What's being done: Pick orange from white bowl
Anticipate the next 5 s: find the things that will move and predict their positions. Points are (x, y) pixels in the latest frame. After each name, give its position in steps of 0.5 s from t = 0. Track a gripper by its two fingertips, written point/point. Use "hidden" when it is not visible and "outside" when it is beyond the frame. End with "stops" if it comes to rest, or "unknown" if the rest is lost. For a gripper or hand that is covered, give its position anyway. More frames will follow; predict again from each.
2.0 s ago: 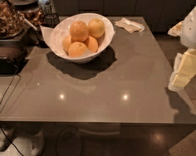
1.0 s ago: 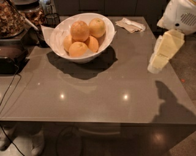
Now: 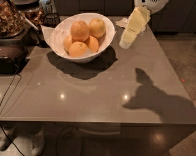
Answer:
robot gripper with yellow fingers: (124, 46)/(136, 10) (109, 38)/(121, 6) (97, 34)/(110, 5) (90, 30)/(102, 4) (83, 26)/(94, 5) (80, 27)/(91, 11) (77, 29)/(88, 15) (74, 31)/(86, 18) (73, 33)/(85, 21) (74, 36)/(85, 24) (74, 37)/(84, 26)

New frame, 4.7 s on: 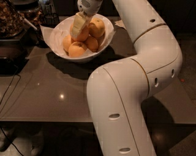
robot gripper with yellow fingers: (74, 37)/(85, 25) (75, 37)/(84, 26) (76, 37)/(83, 27) (76, 37)/(83, 27) (75, 31)/(81, 24) (75, 25)/(79, 21) (77, 23)/(79, 21) (77, 23)/(79, 21) (75, 26)/(81, 18) (73, 29)/(84, 15) (70, 32)/(86, 13)

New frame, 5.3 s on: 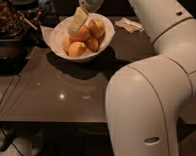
orange: (78, 32) (78, 32) (78, 32) (78, 32) (78, 31) (78, 29) (77, 24) (76, 24) (78, 24) (81, 25) (84, 26)
robot gripper with yellow fingers: (71, 34)/(86, 16) (72, 36)/(85, 20) (72, 38)/(84, 24) (73, 39)/(83, 27) (74, 39)/(83, 28) (74, 38)/(82, 26) (73, 32)/(81, 20) (73, 32)/(80, 19) (74, 33)/(82, 20) (76, 35)/(85, 21) (78, 37)/(88, 21)

